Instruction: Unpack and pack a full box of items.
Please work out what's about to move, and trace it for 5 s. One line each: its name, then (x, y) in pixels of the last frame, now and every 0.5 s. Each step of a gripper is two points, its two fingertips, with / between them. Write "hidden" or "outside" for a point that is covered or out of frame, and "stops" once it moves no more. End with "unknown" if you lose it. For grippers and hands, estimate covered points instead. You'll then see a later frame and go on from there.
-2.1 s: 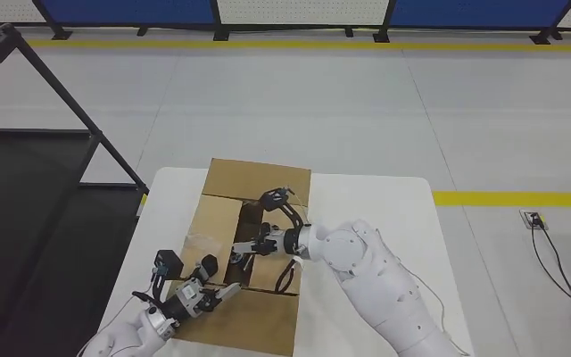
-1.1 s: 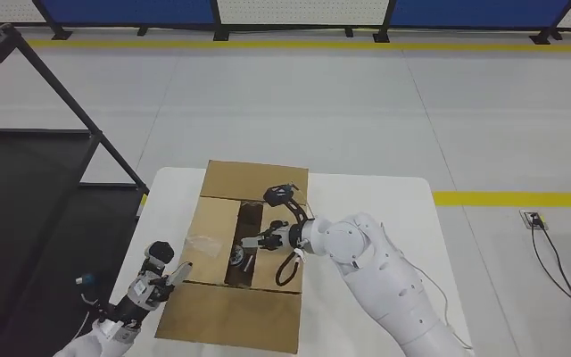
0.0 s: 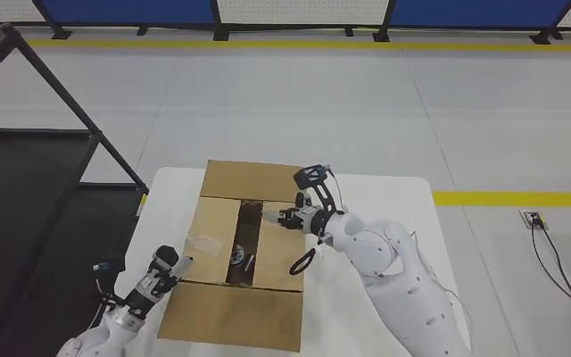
cardboard box: (243, 256) (257, 256) (260, 256) (260, 256) (260, 256) (260, 256) (260, 256) (262, 255) (259, 253) (254, 251) (253, 253)
clear tape strip: (203, 245) (215, 247) (219, 249) (219, 249) (219, 249) (219, 249) (219, 249) (220, 248) (216, 245) (211, 240) (210, 245)
robot's left gripper: (169, 248)/(191, 260) (190, 251)/(214, 273) (128, 254)/(178, 277) (123, 259)/(175, 276) (133, 261)/(185, 281) (148, 242)/(197, 263) (162, 236)/(206, 260) (183, 235)/(209, 252) (199, 244)/(201, 245) (189, 243)/(190, 243) (186, 247)/(186, 247)
robot's right gripper: (260, 215)/(299, 200) (260, 220)/(298, 204) (264, 219)/(303, 202) (269, 231)/(310, 211) (273, 231)/(314, 211) (278, 233)/(319, 214) (282, 235)/(323, 216) (280, 235)/(323, 216) (277, 236)/(320, 215) (276, 234)/(318, 214) (271, 242)/(313, 219)

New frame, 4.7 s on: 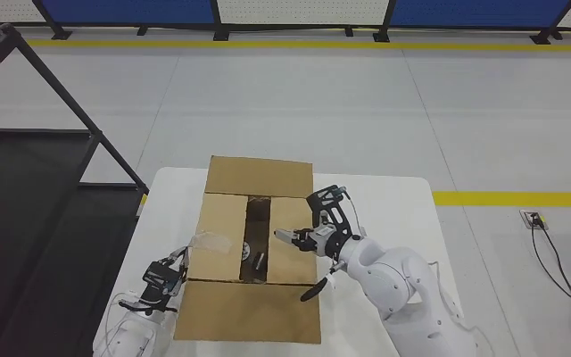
clear tape strip: (210, 242) (210, 246) (210, 250) (210, 250) (209, 250) (208, 250) (207, 251) (206, 252) (210, 253) (214, 254) (215, 254)
robot's left gripper: (187, 244)/(187, 245) (185, 248)/(185, 248) (164, 245)/(165, 246) (164, 241)/(195, 259) (175, 243)/(195, 256) (194, 248)/(194, 249) (187, 249)/(188, 250) (191, 257)/(191, 258) (199, 262)/(199, 262) stops
robot's right gripper: (274, 234)/(316, 214) (277, 238)/(323, 217) (271, 238)/(318, 215) (278, 239)/(325, 218) (282, 241)/(329, 221) (279, 244)/(326, 222) (265, 247)/(310, 221) (254, 246)/(298, 214) (228, 266)/(263, 240) (229, 266)/(262, 248) (228, 259)/(254, 252)

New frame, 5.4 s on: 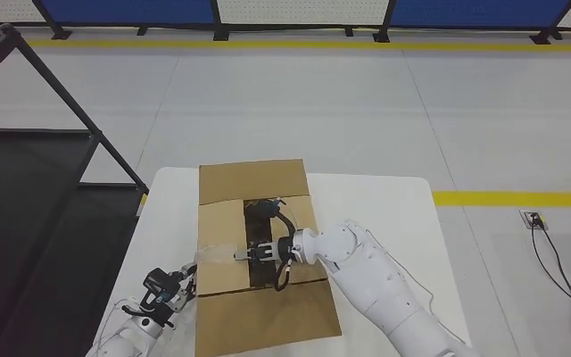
robot's left gripper: (201, 261)/(201, 261) (196, 258)/(196, 258) (189, 257)/(190, 257) (183, 259)/(184, 260) (173, 260)/(175, 260) (141, 254)/(189, 277) (121, 261)/(177, 275) (160, 250)/(208, 272) (185, 256)/(187, 257) (181, 255)/(182, 255) (175, 254)/(175, 254)

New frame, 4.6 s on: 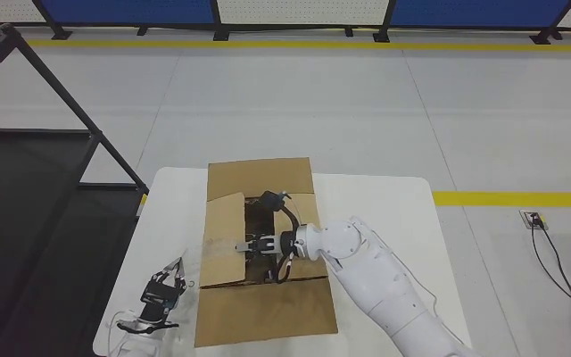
clear tape strip: (209, 250) (204, 250) (199, 251) (196, 250) (193, 248) (189, 247) (184, 247) (181, 247) stops
robot's left gripper: (180, 255)/(181, 255) (173, 254)/(173, 254) (164, 255)/(164, 255) (150, 252)/(176, 258) (147, 252)/(181, 261) (148, 250)/(181, 259) (133, 251)/(189, 264) (136, 247)/(191, 262) (137, 247)/(193, 263) (134, 250)/(190, 265) (128, 248)/(185, 262)
robot's right gripper: (235, 247)/(239, 247) (238, 245)/(239, 245) (239, 245)/(240, 245) (238, 246)/(239, 246) (238, 243)/(238, 243) (232, 237)/(268, 220) (222, 252)/(264, 218) (202, 252)/(241, 203) (186, 266)/(210, 216) (194, 239)/(194, 237) (191, 241)/(192, 241)

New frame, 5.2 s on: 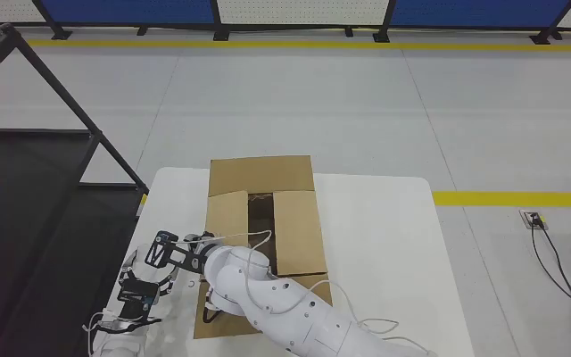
clear tape strip: (178, 247) (184, 245) (189, 242) (188, 243) (189, 243) (190, 242) (189, 242) (182, 244) (173, 246) (167, 246) (174, 245)
robot's left gripper: (125, 250)/(183, 263) (120, 253)/(178, 265) (118, 254)/(177, 265) (124, 249)/(169, 258) (139, 241)/(176, 254) (149, 236)/(178, 248) (164, 240)/(165, 240) (156, 245)/(157, 245) (149, 247)/(150, 247) (125, 250)/(171, 259) (134, 252)/(180, 262)
robot's right gripper: (191, 243)/(191, 242) (190, 246)/(191, 242) (180, 278)/(201, 224) (175, 292)/(195, 233) (176, 293)/(196, 234) (180, 293)/(199, 234) (181, 293)/(200, 234) (175, 288)/(197, 230) (175, 281)/(201, 224) (179, 280)/(204, 223) (188, 267)/(212, 213)

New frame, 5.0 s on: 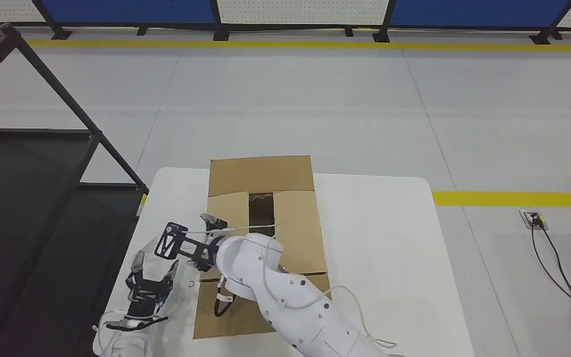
clear tape strip: (174, 245) (175, 245) (173, 247) (171, 248) (169, 248) (168, 249) (166, 250) (161, 251) (169, 252) (167, 262) (168, 263)
robot's left gripper: (134, 252)/(180, 262) (137, 251)/(183, 262) (137, 250)/(184, 262) (135, 250)/(182, 262) (130, 251)/(179, 262) (131, 252)/(180, 264) (133, 251)/(181, 263) (128, 248)/(177, 259) (121, 251)/(171, 261) (125, 254)/(174, 264) (131, 254)/(177, 267)
robot's right gripper: (188, 267)/(212, 213) (188, 265)/(211, 211) (187, 267)/(201, 216) (187, 254)/(194, 225) (178, 269)/(190, 228) (169, 265)/(182, 232) (171, 254)/(176, 243) (175, 247)/(175, 246) (168, 260)/(180, 233) (161, 268)/(186, 213) (161, 269)/(186, 213)

